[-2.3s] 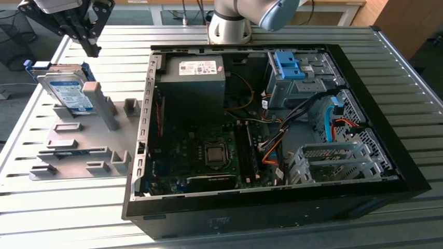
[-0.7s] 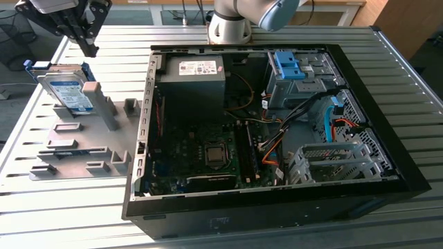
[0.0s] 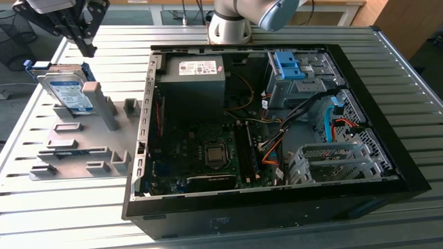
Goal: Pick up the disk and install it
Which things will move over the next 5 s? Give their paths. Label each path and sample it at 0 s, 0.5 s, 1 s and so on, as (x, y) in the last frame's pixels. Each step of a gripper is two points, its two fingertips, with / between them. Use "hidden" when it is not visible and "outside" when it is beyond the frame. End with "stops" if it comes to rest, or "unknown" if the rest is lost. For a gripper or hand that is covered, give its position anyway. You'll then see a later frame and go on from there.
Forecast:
gripper: (92, 54)/(91, 54) (90, 54)/(90, 54) (89, 54)/(89, 54) (88, 54)/(88, 54) (87, 54)/(87, 54) (86, 54)/(85, 54) (85, 54)/(85, 54) (84, 54)/(84, 54) (84, 54)/(84, 54) stops

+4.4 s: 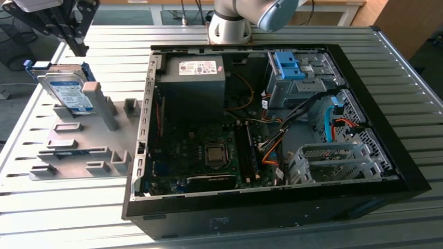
gripper: (83, 53)/(83, 53) (82, 53)/(81, 53) (75, 51)/(74, 51) (67, 50)/(67, 50) (63, 50)/(63, 50) (56, 50)/(55, 50) (47, 49)/(46, 49) (39, 49)/(39, 49) (33, 48)/(32, 48) stops

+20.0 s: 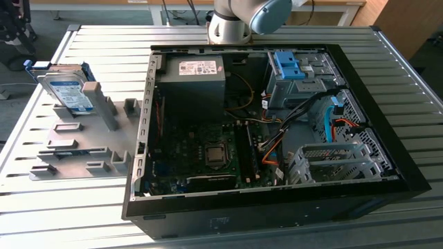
gripper: (30, 52)/(30, 52) (31, 53)/(31, 53) (33, 51)/(29, 55) (37, 49)/(25, 61) (39, 49)/(25, 64) (40, 51)/(27, 66) (39, 53)/(27, 68) (41, 54)/(29, 68) (43, 55)/(32, 70) (45, 58)/(34, 72) (47, 60)/(36, 75)

